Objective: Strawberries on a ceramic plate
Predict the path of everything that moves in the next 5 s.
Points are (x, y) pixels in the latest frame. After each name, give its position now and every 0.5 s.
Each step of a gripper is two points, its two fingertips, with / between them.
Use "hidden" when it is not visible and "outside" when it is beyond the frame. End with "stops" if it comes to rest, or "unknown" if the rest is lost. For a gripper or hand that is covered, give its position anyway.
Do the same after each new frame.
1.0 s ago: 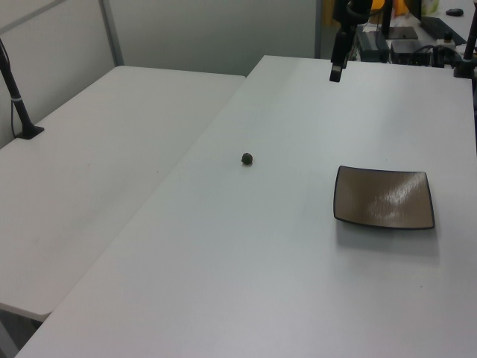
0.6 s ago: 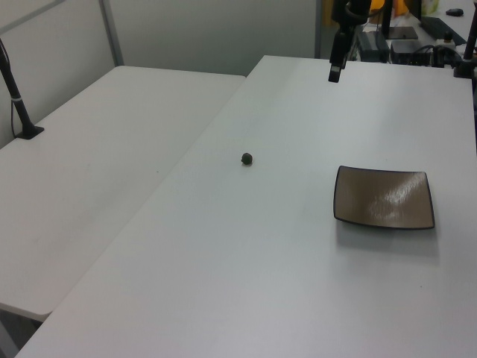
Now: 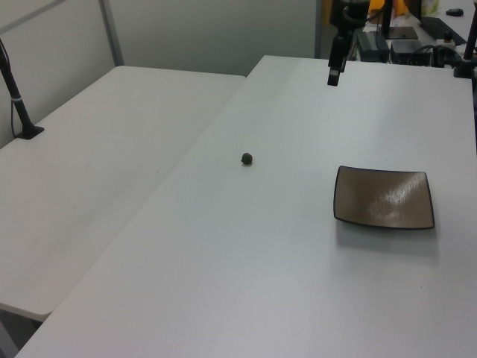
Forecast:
small strawberry: (247, 159) (247, 159) (247, 159) (247, 159) (247, 159) (247, 159) (247, 159) (247, 159) (247, 159) (245, 152) (265, 125)
gripper: (339, 73)/(332, 85) (324, 74)/(319, 87) (305, 69)/(301, 83) (294, 78)/(288, 92) (274, 97)/(266, 112) (258, 122)/(250, 138) (252, 138)/(243, 154) (248, 150)/(241, 165) (246, 158)/(242, 165) (244, 152)/(241, 159) (261, 127)/(258, 134)

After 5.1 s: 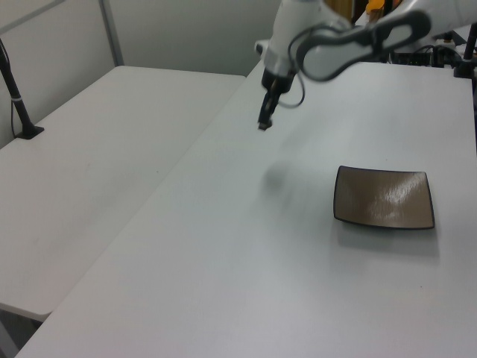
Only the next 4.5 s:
small strawberry: (267, 122) (321, 107) (370, 129) (389, 163) (383, 185) (378, 196) (379, 198) (382, 199) stops
gripper: (266, 123)/(262, 130) (322, 108)/(320, 115) (371, 130)/(373, 137) (391, 168)/(394, 175) (377, 191)/(380, 199) (375, 191)/(379, 205) (366, 172)/(369, 191) (361, 101)/(361, 117) (367, 57)/(363, 70) (342, 67)/(337, 80)

